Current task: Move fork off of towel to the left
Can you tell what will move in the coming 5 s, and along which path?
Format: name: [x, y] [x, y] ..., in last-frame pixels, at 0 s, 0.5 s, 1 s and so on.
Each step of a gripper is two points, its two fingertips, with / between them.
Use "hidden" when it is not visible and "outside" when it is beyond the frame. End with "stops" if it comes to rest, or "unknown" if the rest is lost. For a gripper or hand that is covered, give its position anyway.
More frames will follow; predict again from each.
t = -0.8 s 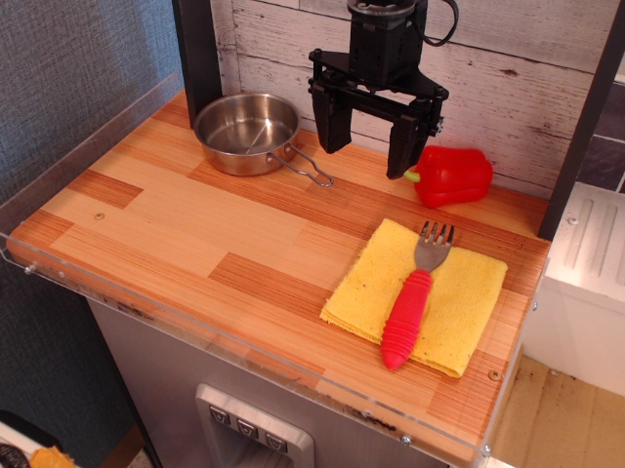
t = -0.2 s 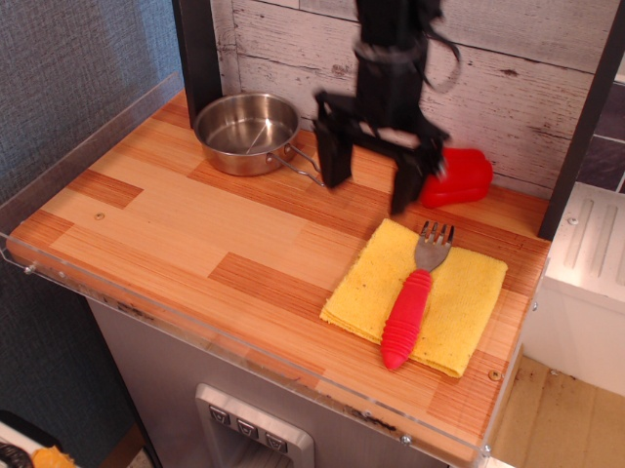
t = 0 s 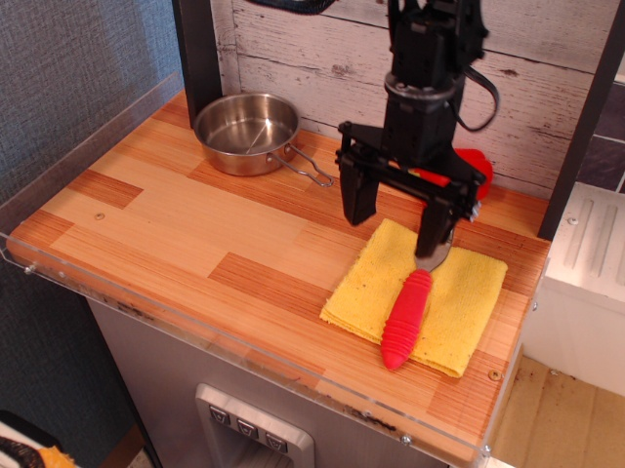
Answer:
red-handled fork: [414, 295] [414, 295] [414, 295] [412, 294] [406, 289] [396, 271] [334, 225] [249, 207] [205, 211] [194, 229] [194, 228]
yellow folded towel: [415, 295] [415, 295] [415, 295] [413, 294] [408, 291] [399, 284] stops
black robot gripper: [359, 220]/[425, 254] [383, 254]/[451, 293] [384, 277]/[450, 320] [375, 289]/[432, 327] [368, 296]/[414, 325] [364, 285]/[399, 305] [305, 241]/[338, 258] [218, 221]/[244, 238] [175, 224]/[201, 240] [166, 235]/[196, 252] [166, 208]/[217, 236]

